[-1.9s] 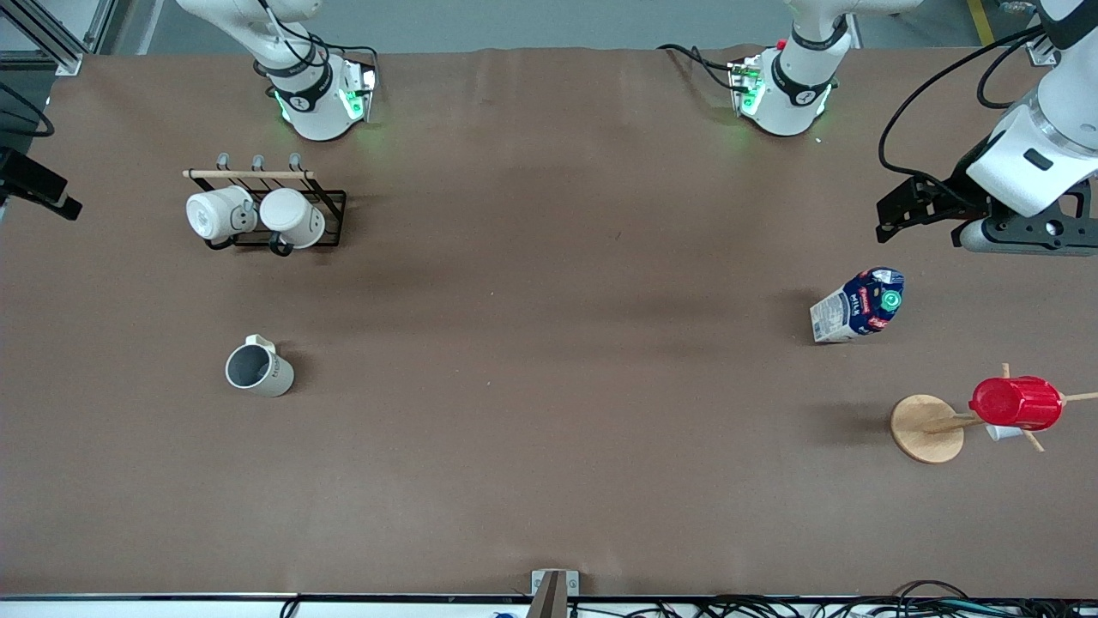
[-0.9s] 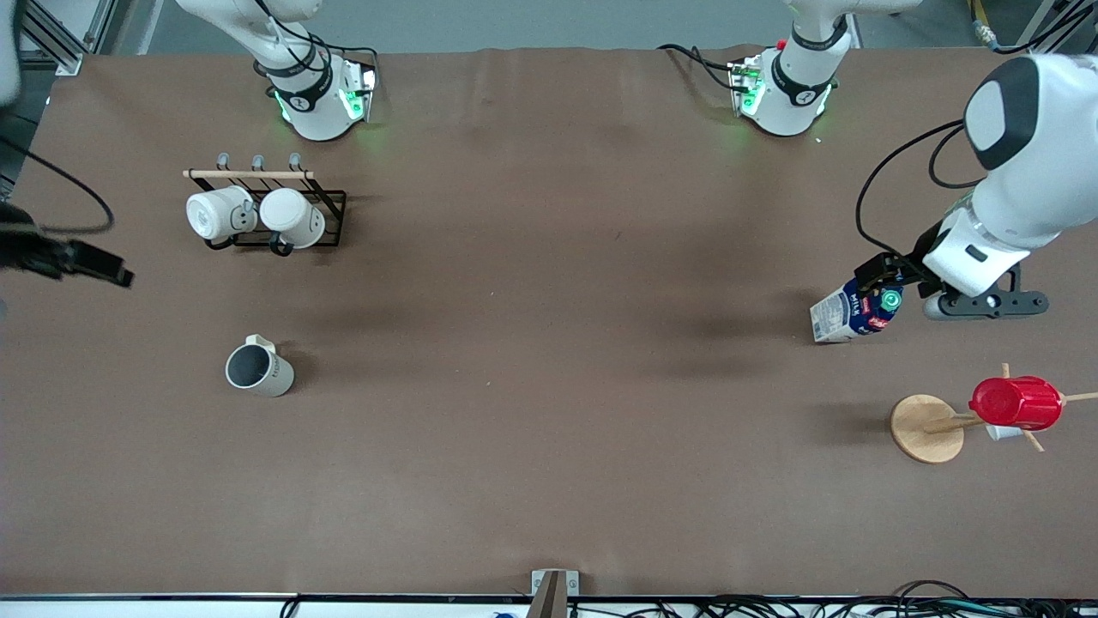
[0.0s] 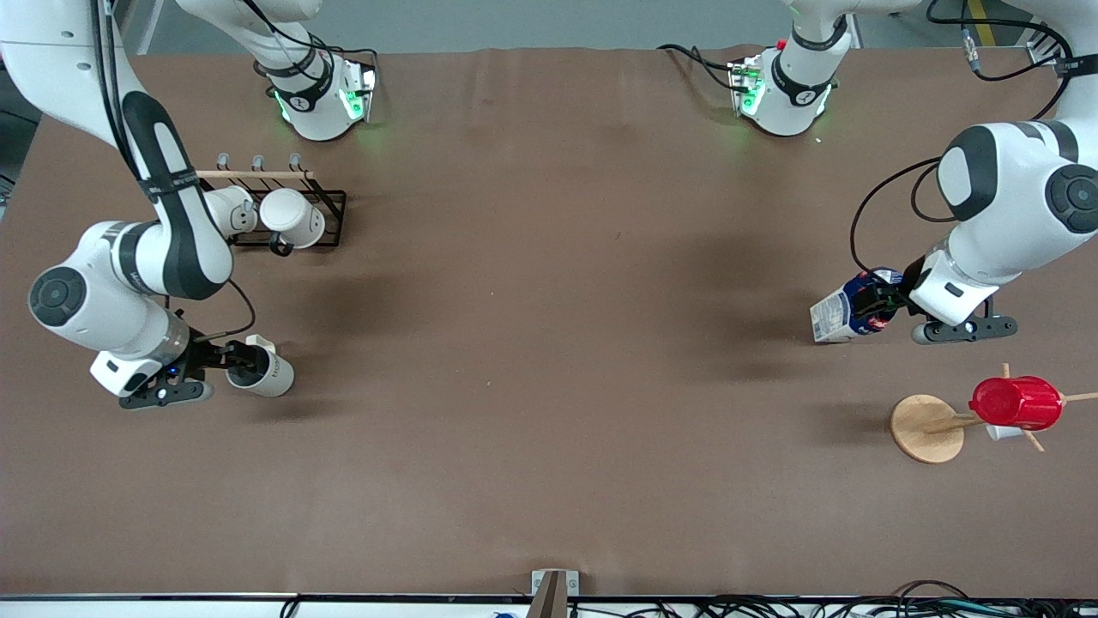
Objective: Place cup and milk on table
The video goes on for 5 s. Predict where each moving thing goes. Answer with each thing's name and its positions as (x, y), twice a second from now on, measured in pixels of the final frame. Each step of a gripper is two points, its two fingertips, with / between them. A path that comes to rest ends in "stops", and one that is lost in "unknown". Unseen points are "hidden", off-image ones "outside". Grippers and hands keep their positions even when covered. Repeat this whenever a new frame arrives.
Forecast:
grey mug: (259, 367) (259, 367) (262, 369) (299, 369) (454, 335) (516, 324) stops
blue and white milk carton: (856, 307) (856, 307) (856, 307) (856, 307) (853, 309) (836, 312) (766, 310) (669, 316) (606, 326) (588, 317) (587, 312)
robot's left gripper: (858, 316)/(909, 311) (861, 314)/(911, 309) (860, 312)/(909, 308) (871, 313)/(897, 310) (877, 314)/(896, 312) (859, 318)/(879, 317) (785, 307)/(806, 310) (681, 311)/(701, 315) (611, 319)/(630, 323) (588, 310)/(607, 314) (576, 303)/(595, 307)
robot's right gripper: (203, 375)/(251, 367) (214, 379)/(258, 370) (235, 378)/(243, 377) (266, 380)/(268, 380) (438, 343)/(440, 343) (497, 327)/(499, 327) (499, 327)/(514, 325) (419, 340)/(471, 342) (161, 324)/(224, 340) outside/(55, 261) (2, 227)/(70, 240)

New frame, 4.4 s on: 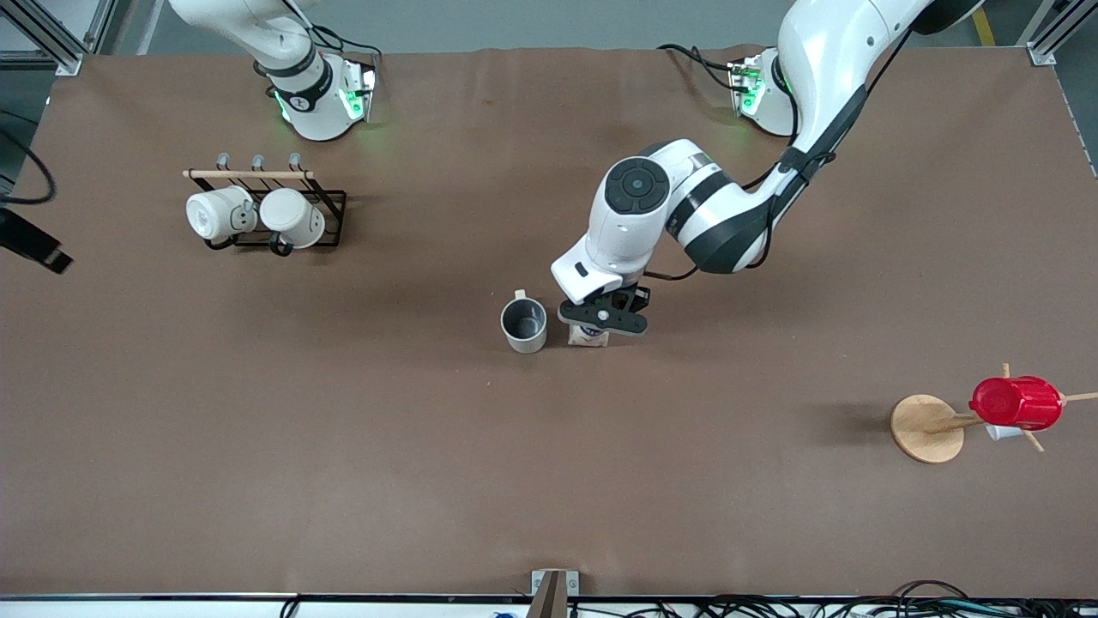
blue and white milk carton: (588, 318) (587, 313) (600, 311) (604, 332) (604, 335) (600, 336) (591, 327) (583, 314) stops
robot's left gripper: (588, 310)/(607, 314) (577, 303)/(596, 308) (579, 304)/(591, 307) (575, 309)/(600, 313) (575, 310)/(598, 315) (571, 311)/(593, 315) (563, 299)/(584, 304) (559, 287)/(579, 294) (565, 288)/(585, 295) (564, 287)/(585, 295) (557, 285)/(594, 300)
robot's right gripper: (2, 241)/(66, 268) outside/(66, 239) (21, 230)/(89, 241) (27, 234)/(94, 245) stops

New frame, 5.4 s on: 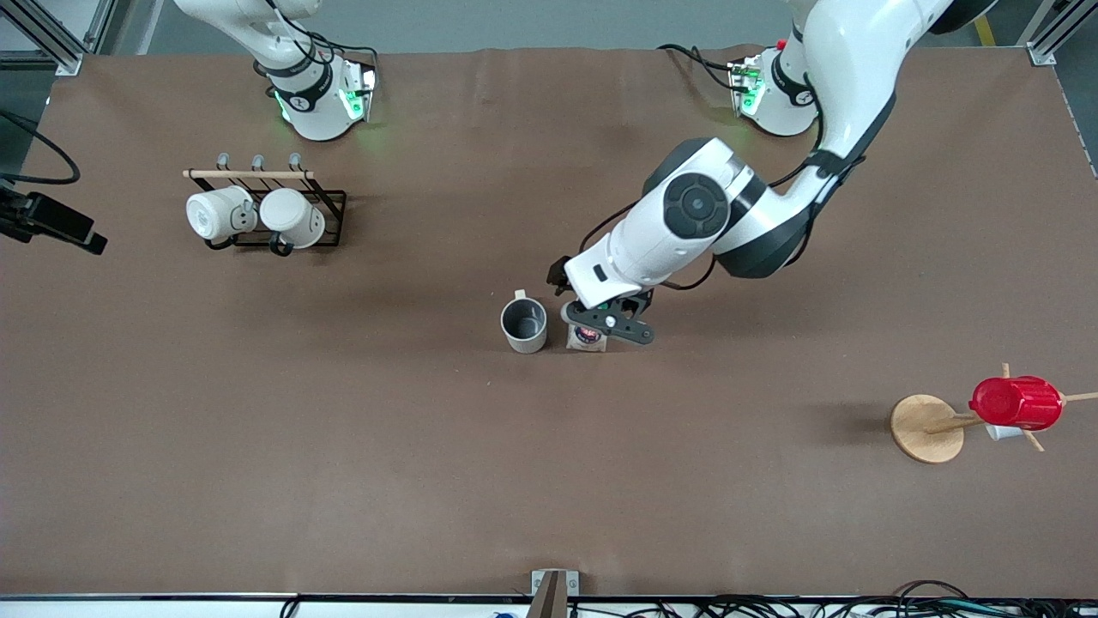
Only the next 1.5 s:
robot's left gripper: (559, 292)/(609, 309) (656, 300)/(716, 306) (768, 281)/(835, 282) (878, 232)/(950, 237)

